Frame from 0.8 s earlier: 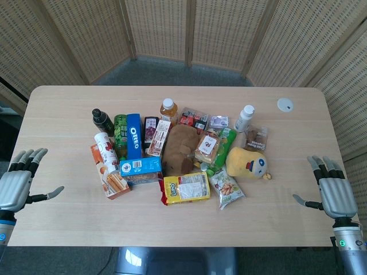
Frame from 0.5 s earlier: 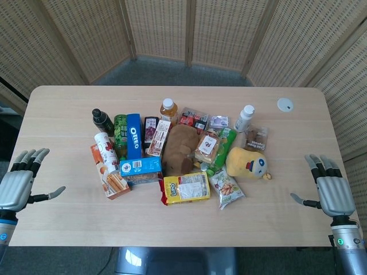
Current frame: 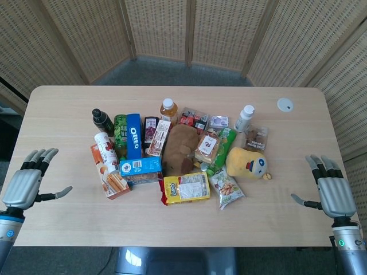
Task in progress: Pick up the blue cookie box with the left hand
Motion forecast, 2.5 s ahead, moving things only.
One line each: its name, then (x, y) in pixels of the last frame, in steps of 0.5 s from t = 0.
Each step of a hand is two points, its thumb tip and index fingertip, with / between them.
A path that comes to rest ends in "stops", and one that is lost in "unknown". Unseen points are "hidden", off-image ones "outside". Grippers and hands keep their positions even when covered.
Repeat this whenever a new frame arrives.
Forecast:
light blue cookie box: (141, 171) (141, 171) (142, 171) (143, 169) (136, 151) (123, 112)
left robot hand: (72, 187)/(58, 150) (101, 183)/(93, 146) (125, 184)/(131, 148) (131, 183)/(144, 152) (120, 166)/(131, 135) (110, 124)/(109, 92)

